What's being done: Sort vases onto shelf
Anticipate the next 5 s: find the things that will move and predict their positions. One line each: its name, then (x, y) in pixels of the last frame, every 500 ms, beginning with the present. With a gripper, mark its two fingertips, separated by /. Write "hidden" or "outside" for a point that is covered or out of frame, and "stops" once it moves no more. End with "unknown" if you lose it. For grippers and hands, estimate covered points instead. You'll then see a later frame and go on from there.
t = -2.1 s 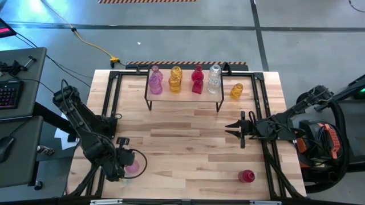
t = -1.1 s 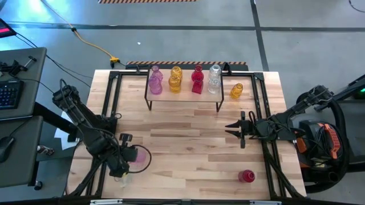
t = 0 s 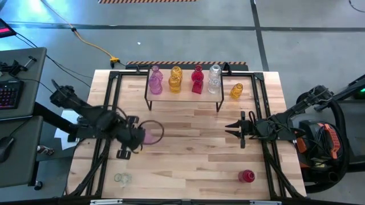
pink ribbed glass vase: (144, 138) (148, 122) (152, 110) (157, 102) (158, 97) (156, 97) (155, 97) (154, 95) stops
robot's left gripper: (137, 141)/(137, 142) (144, 122)/(143, 123) (146, 110)/(146, 111) (153, 103)/(153, 103) (153, 94)/(153, 95) (152, 94)/(152, 95) (150, 92)/(150, 92) (149, 90)/(149, 91) stops

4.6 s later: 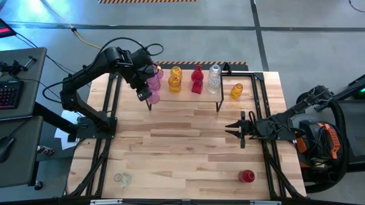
robot's left gripper: (148, 92)/(148, 93) (147, 90)/(147, 90) (147, 86)/(148, 87) (147, 86)/(148, 87) (149, 85)/(149, 87) (148, 86)/(149, 88) (149, 84)/(150, 86) (149, 82)/(150, 84) stops

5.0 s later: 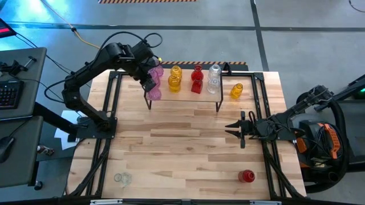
robot's left gripper: (149, 81)/(151, 83) (150, 80)/(151, 82) (149, 79)/(151, 82) (148, 77)/(152, 83) (148, 77)/(152, 82) (148, 76)/(151, 81) (147, 75)/(151, 80) (150, 71)/(153, 77) (170, 83)/(172, 90) (149, 101)/(151, 108) (137, 110)/(138, 117)

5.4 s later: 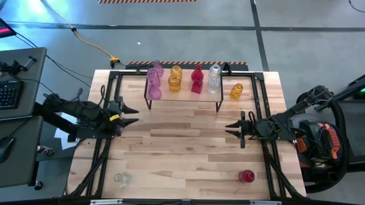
robot's right gripper: (225, 131)/(225, 127) (225, 131)/(225, 127) (225, 131)/(225, 127) (225, 131)/(225, 127) (225, 128)/(225, 125) (228, 109)/(230, 107) (247, 73)/(249, 72) (252, 58)/(255, 57) (248, 68)/(252, 67) (247, 78)/(250, 77) (248, 75)/(251, 75)

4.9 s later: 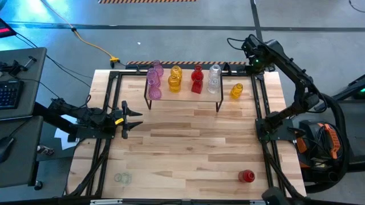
small amber glass vase: (237, 91) (237, 91) (237, 91) (238, 91) (240, 92) (246, 83) (241, 65) (224, 74) (207, 83) (193, 94) (189, 109)
robot's right gripper: (249, 76)/(252, 76) (242, 83)/(245, 83) (239, 86)/(242, 85) (241, 88)/(243, 88) (244, 88)/(244, 88) (250, 79)/(250, 79) (251, 63)/(251, 63) (233, 58)/(233, 58) (218, 69)/(218, 68) (201, 90)/(201, 90) (190, 110)/(190, 110)

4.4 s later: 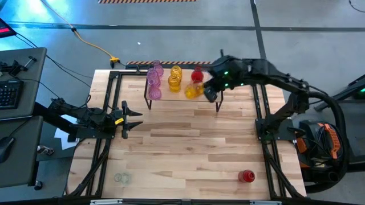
small amber glass vase: (194, 91) (190, 106) (186, 122) (185, 129) stops
robot's left gripper: (143, 115)/(143, 122) (143, 115)/(143, 122) (143, 115)/(143, 122) (143, 115)/(143, 122) (143, 115)/(143, 122) (143, 115)/(143, 121) (143, 115)/(143, 121) (142, 113)/(142, 120) (141, 113)/(141, 120) (140, 109)/(139, 116) (151, 111)/(152, 119)
robot's right gripper: (204, 85)/(204, 85) (192, 106)/(192, 106) (188, 118)/(188, 118) (186, 125)/(187, 125) (185, 127)/(186, 125) (185, 129)/(186, 125) (182, 124)/(183, 120) (188, 115)/(189, 110) (205, 108)/(207, 103) (215, 126)/(215, 121) (219, 128)/(219, 123)

